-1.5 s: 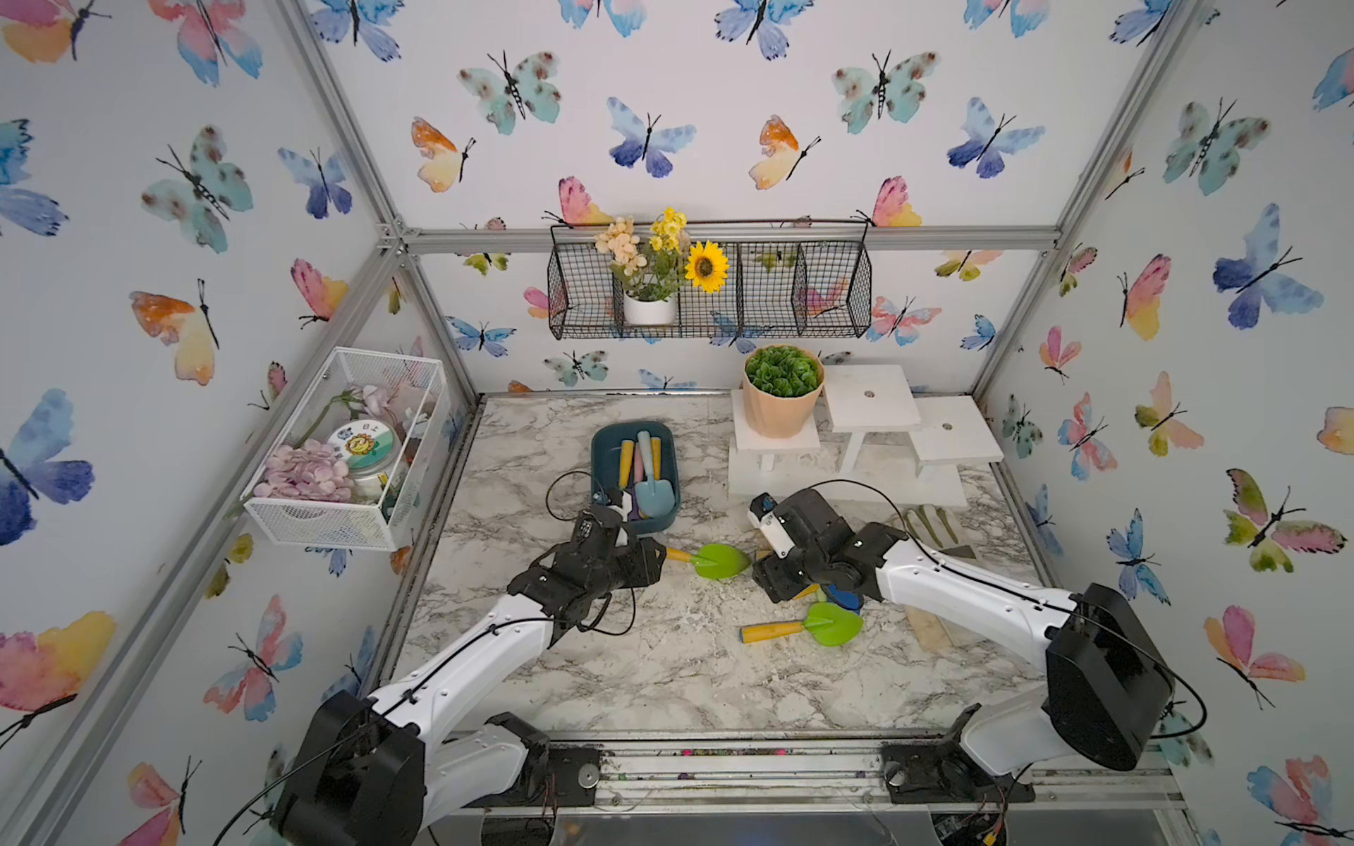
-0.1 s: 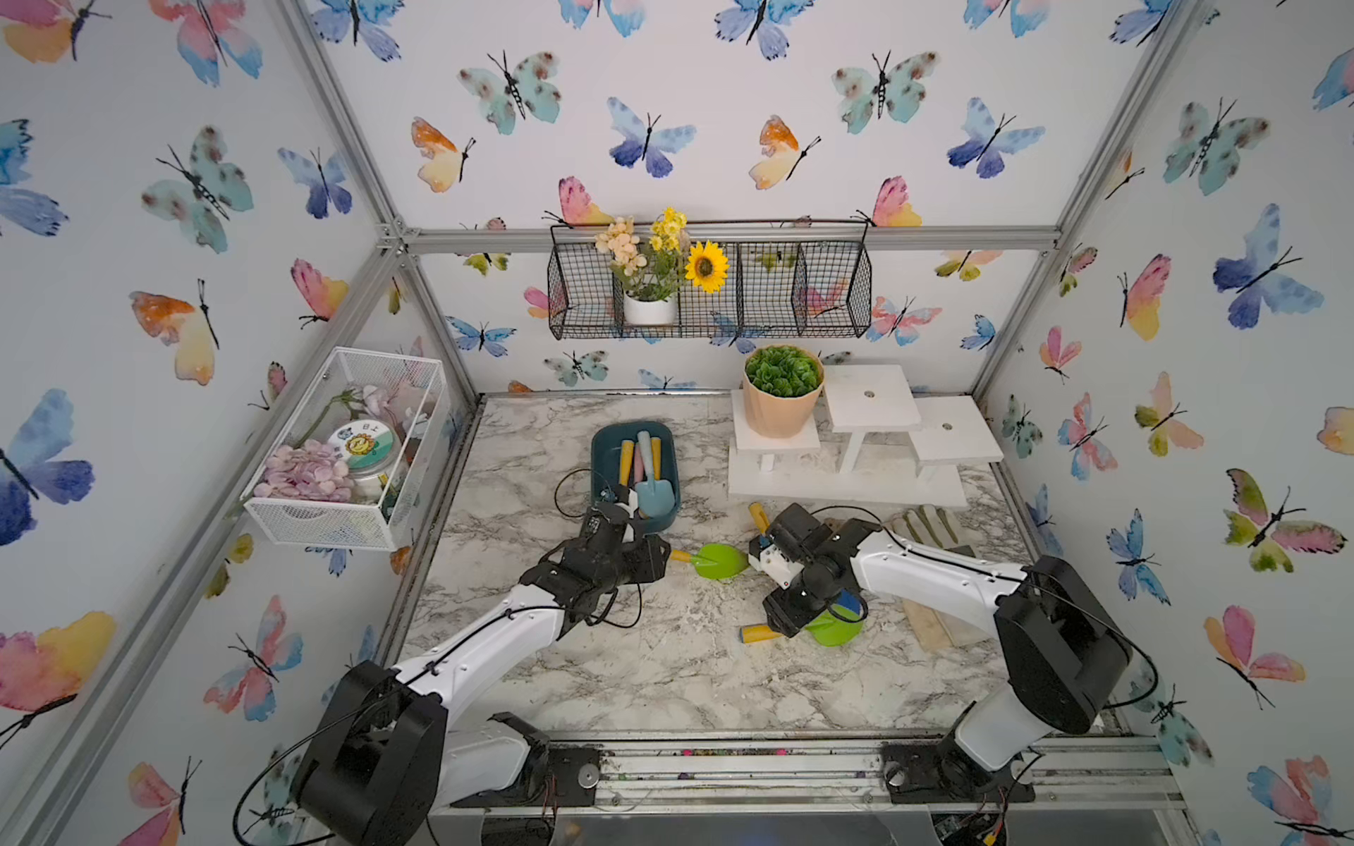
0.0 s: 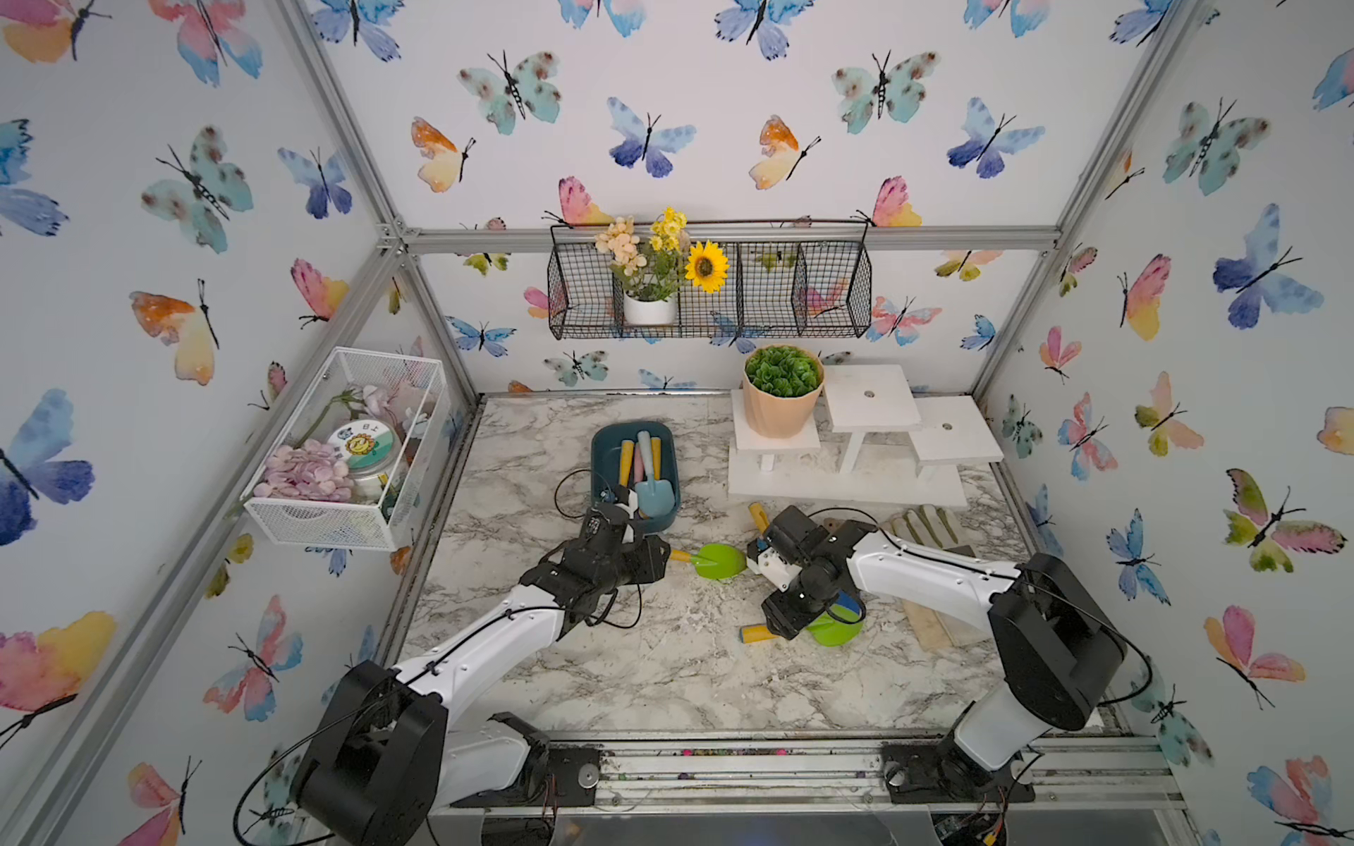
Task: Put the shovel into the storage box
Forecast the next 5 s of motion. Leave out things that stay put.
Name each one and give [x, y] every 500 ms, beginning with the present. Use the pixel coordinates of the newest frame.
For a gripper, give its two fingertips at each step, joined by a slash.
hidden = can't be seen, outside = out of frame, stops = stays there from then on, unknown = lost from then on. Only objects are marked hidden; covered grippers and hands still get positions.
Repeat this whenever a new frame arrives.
green shovel with yellow handle: [806, 626] [793, 625] [780, 624] [771, 625] [768, 617] [745, 576] [718, 543] [708, 531] [694, 517] [664, 490] [634, 463]
left gripper: [673, 546]/[664, 571] [670, 544]/[661, 570] [667, 543]/[658, 570] [664, 541]/[656, 569] [663, 536]/[657, 563] [672, 513]/[665, 540] [694, 493]/[682, 522] [707, 486]/[695, 509] [696, 471]/[687, 488] [667, 443]/[661, 456] [639, 424]/[632, 432]
right gripper: [768, 618]/[785, 637] [755, 614]/[770, 630] [742, 610]/[755, 624] [735, 609]/[748, 621] [741, 603]/[753, 616] [728, 564]/[740, 575] [705, 531]/[718, 540] [695, 521]/[708, 531] [692, 519]/[709, 541] [702, 527]/[723, 559] [719, 538]/[740, 569]

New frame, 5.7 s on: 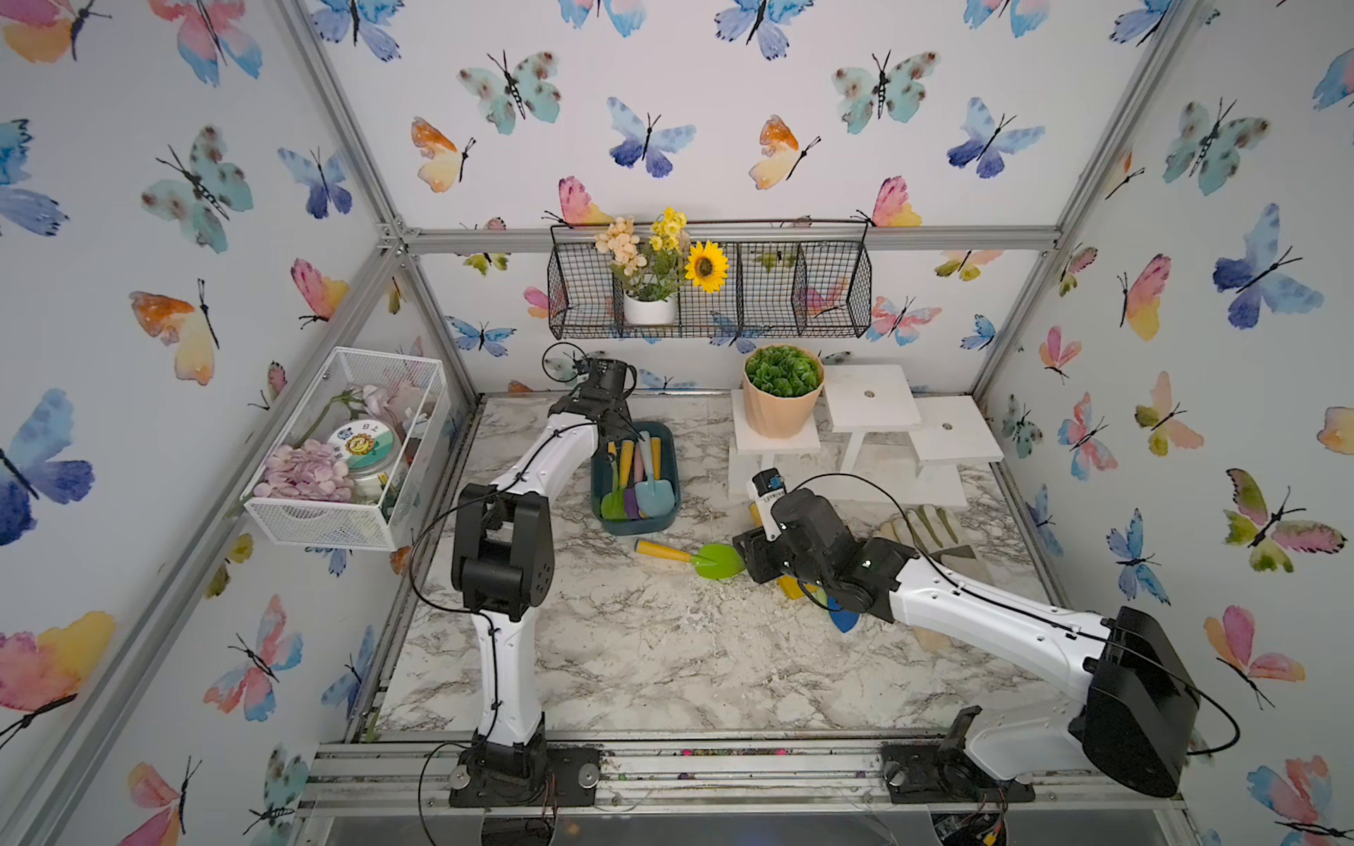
left gripper: [628, 429]/[618, 431] [628, 436]/[618, 438] [628, 444]/[616, 446] [628, 453]/[616, 455] [628, 463]/[616, 465] [630, 471]/[615, 474] [634, 479]/[612, 487] [622, 483]/[606, 499] [615, 503]/[603, 524] [613, 517]/[603, 538] [613, 518]/[603, 539]
right gripper: [732, 541]/[751, 575] [734, 541]/[753, 575] [734, 541]/[753, 575] [736, 541]/[754, 575] [738, 541]/[755, 575] [738, 541]/[755, 575] [731, 542]/[750, 576] [704, 548]/[725, 577] [688, 547]/[709, 571] stops

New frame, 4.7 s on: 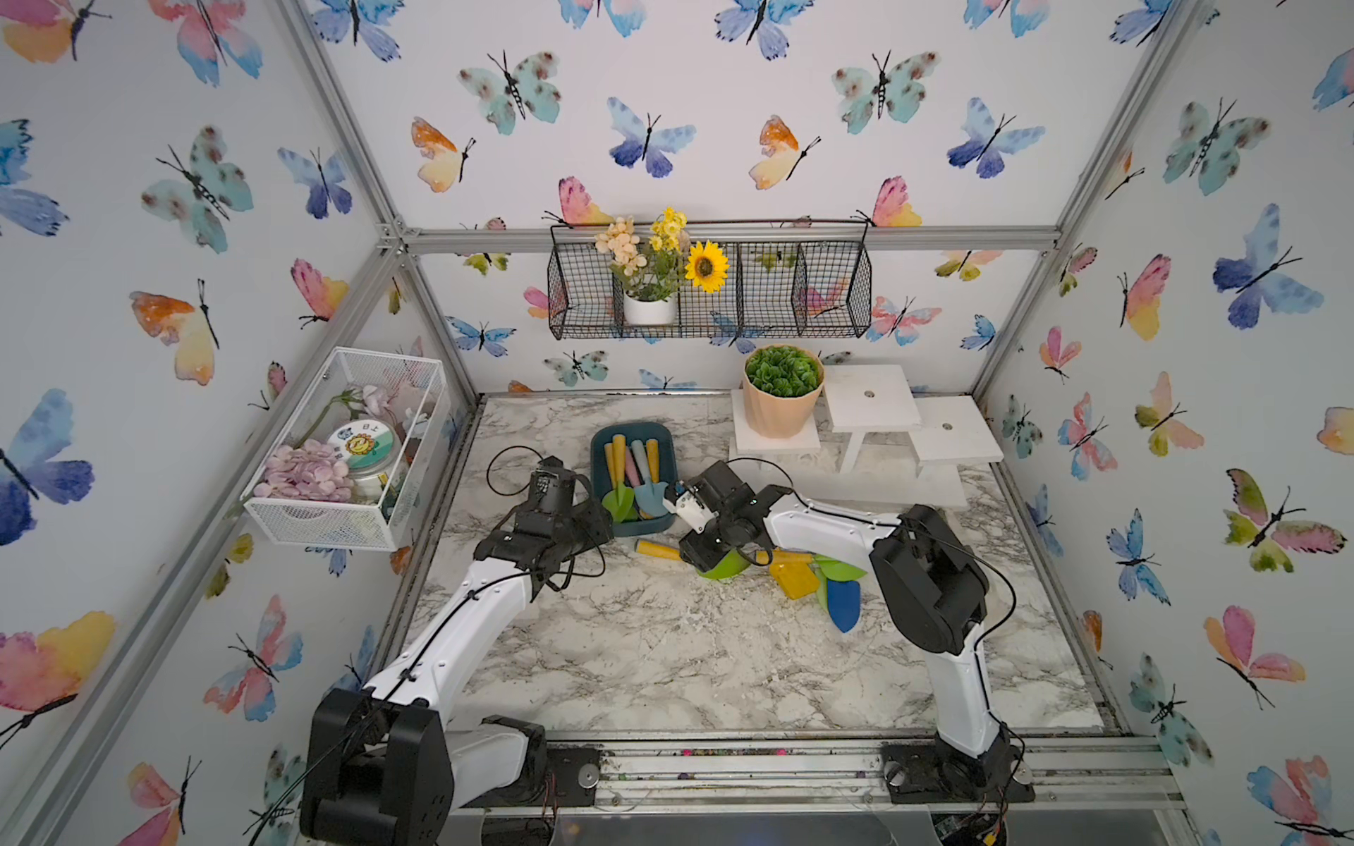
green shovel with yellow handle: [698, 558] [697, 559] [694, 565] [709, 577] [705, 554] [697, 528] [696, 521] [697, 517] [683, 496] [658, 471] [650, 457]
left gripper: [613, 518]/[603, 539] [614, 519]/[603, 540] [616, 520]/[605, 541] [616, 514]/[607, 535] [645, 494]/[637, 521] [679, 501]/[668, 528] [686, 490]/[676, 514] [691, 479]/[681, 498] [676, 458]/[668, 472] [649, 435]/[642, 447] [642, 421]/[636, 434]
right gripper: [679, 550]/[700, 569] [678, 556]/[697, 574] [675, 565]/[690, 580] [692, 573]/[704, 586] [690, 553]/[704, 564] [680, 524]/[695, 535] [679, 517]/[694, 529] [681, 515]/[697, 532] [695, 517]/[717, 545] [717, 526]/[740, 557] [731, 531]/[752, 565]

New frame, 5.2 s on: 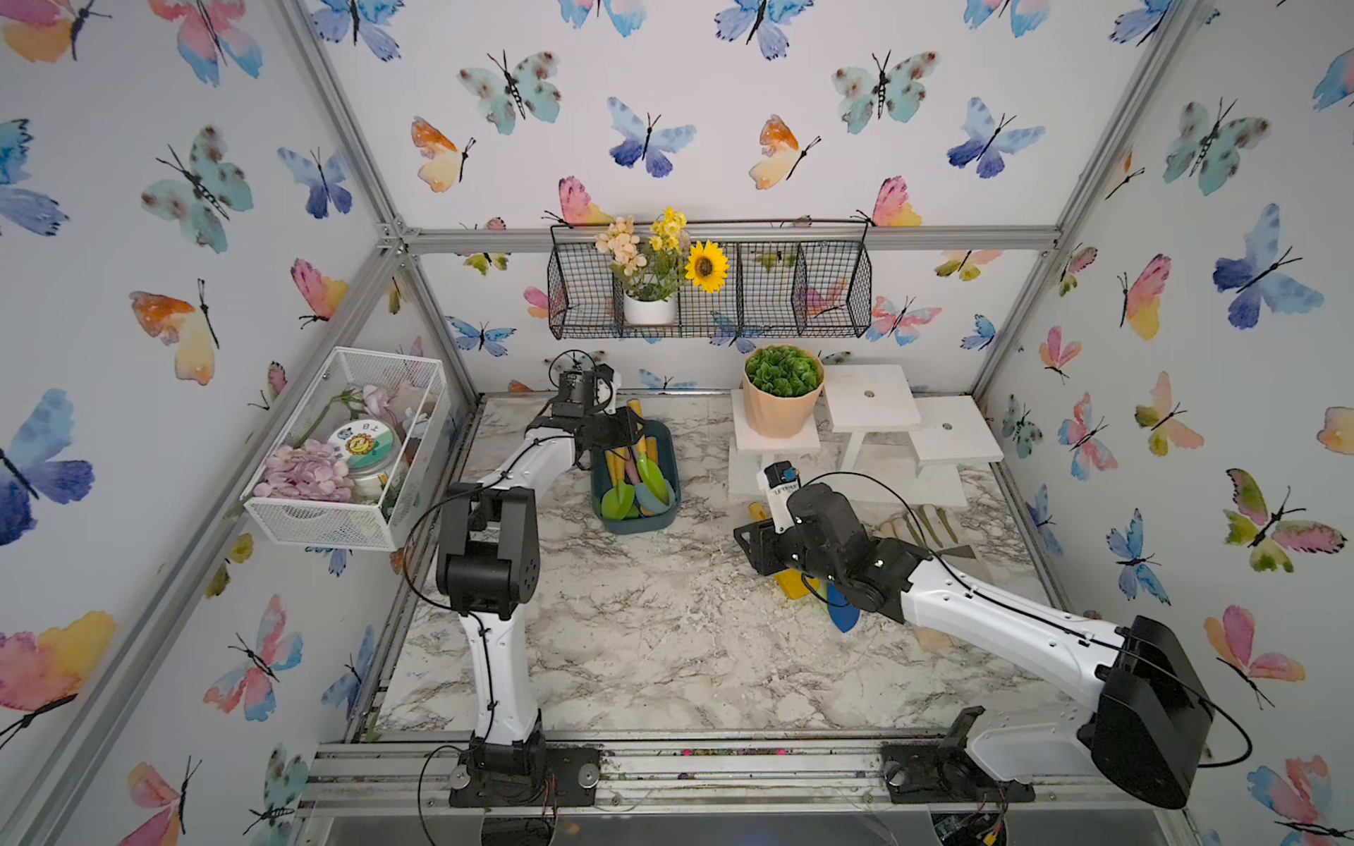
left gripper: [645, 423]/[639, 436] [651, 430]/[645, 444] [646, 432]/[641, 452] [634, 436]/[630, 460] [651, 463]/[645, 488] [676, 500]/[666, 526] [676, 522]/[666, 547] [675, 522]/[666, 548] [675, 522]/[666, 548] [677, 515]/[668, 541] [679, 505]/[669, 532]
right gripper: [734, 531]/[753, 565] [737, 531]/[756, 566] [738, 532]/[757, 568] [738, 537]/[757, 571] [750, 537]/[768, 568] [766, 535]/[784, 563] [773, 543]/[792, 569] [774, 549]/[792, 569] [776, 550]/[791, 564] [774, 541]/[788, 553] [771, 529]/[784, 541]

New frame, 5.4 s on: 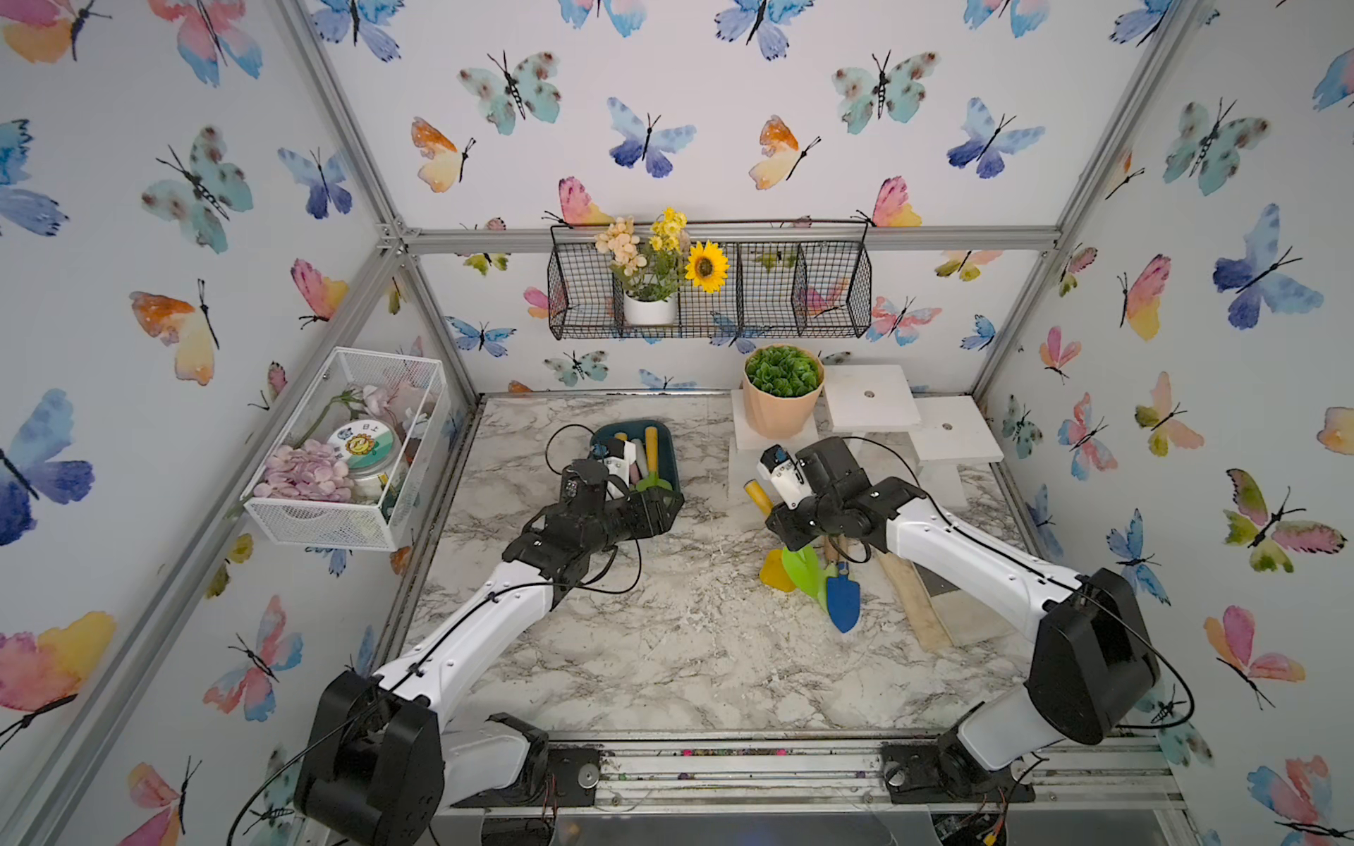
green shovel with yellow handle: [787, 541] [747, 521] [726, 519] [714, 512] [691, 495] [636, 467] [621, 456] [619, 463] [616, 470] stops
left gripper: [681, 497]/[671, 525] [708, 485]/[693, 514] [723, 480]/[709, 505] [718, 468]/[707, 488] [695, 453]/[687, 467] [638, 434]/[631, 445] [629, 427]/[617, 431] [629, 435]/[612, 439] [630, 443]/[608, 447] [638, 452]/[616, 462] [665, 477]/[651, 496]
right gripper: [768, 520]/[781, 531] [733, 499]/[746, 510] [717, 498]/[729, 510] [713, 501]/[731, 520] [716, 506]/[741, 533] [730, 516]/[755, 544] [739, 519]/[762, 548] [740, 521]/[764, 551] [742, 524]/[765, 554] [745, 525]/[767, 554] [761, 528]/[775, 557]

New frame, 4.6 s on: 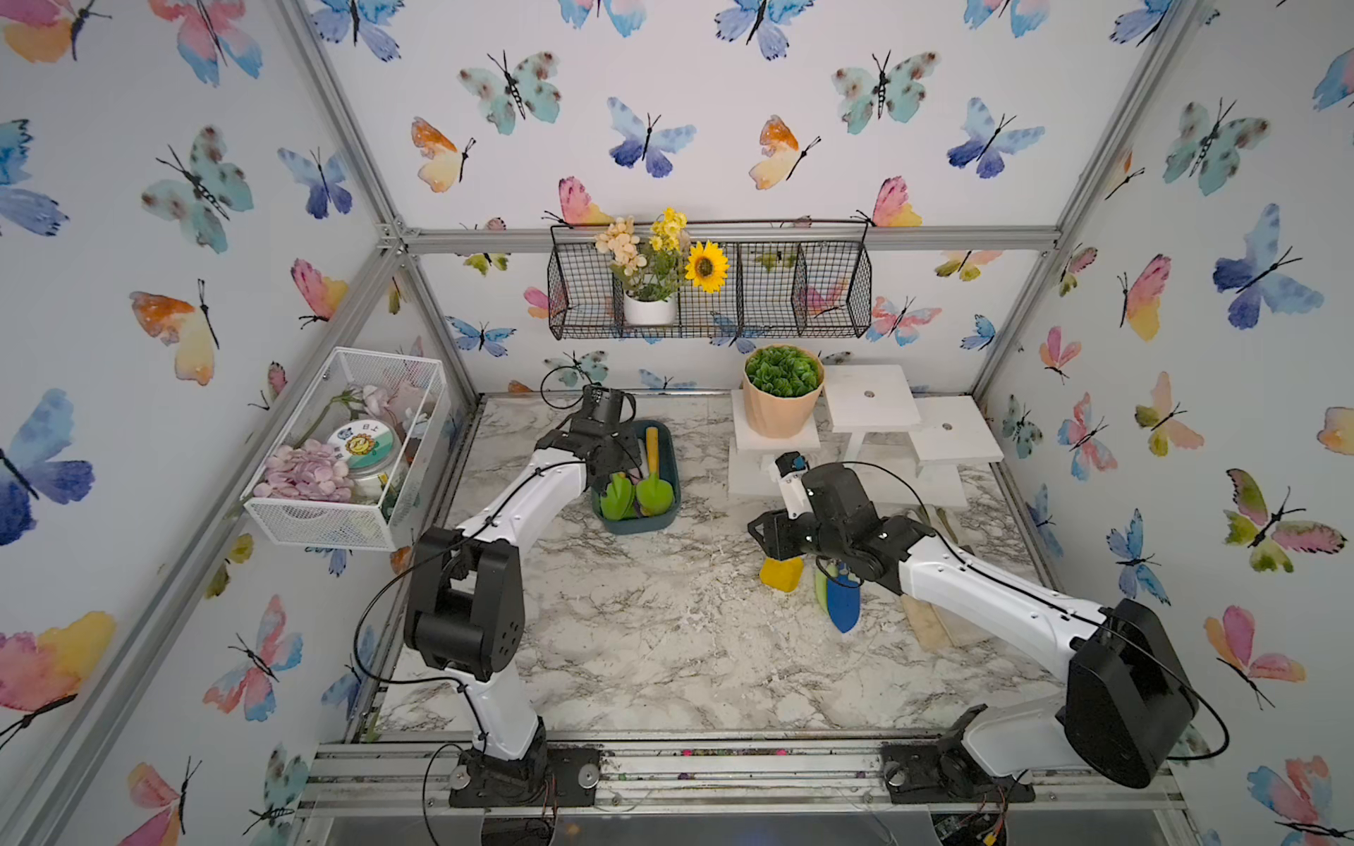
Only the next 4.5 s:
left gripper: [639, 455]/[620, 467] [672, 482]/[659, 503] [698, 507]/[685, 532] [710, 518]/[695, 544] [713, 518]/[698, 544] [710, 525]/[696, 549] [704, 531]/[690, 556] [702, 524]/[687, 550] [694, 512]/[681, 539] [703, 510]/[689, 538]
right gripper: [747, 525]/[768, 554] [765, 529]/[776, 558] [776, 532]/[782, 560] [779, 534]/[784, 562] [781, 535]/[787, 561] [780, 535]/[788, 558] [781, 539]/[791, 552] [786, 552]/[797, 561] [787, 563]/[800, 569] [760, 556]/[774, 564]

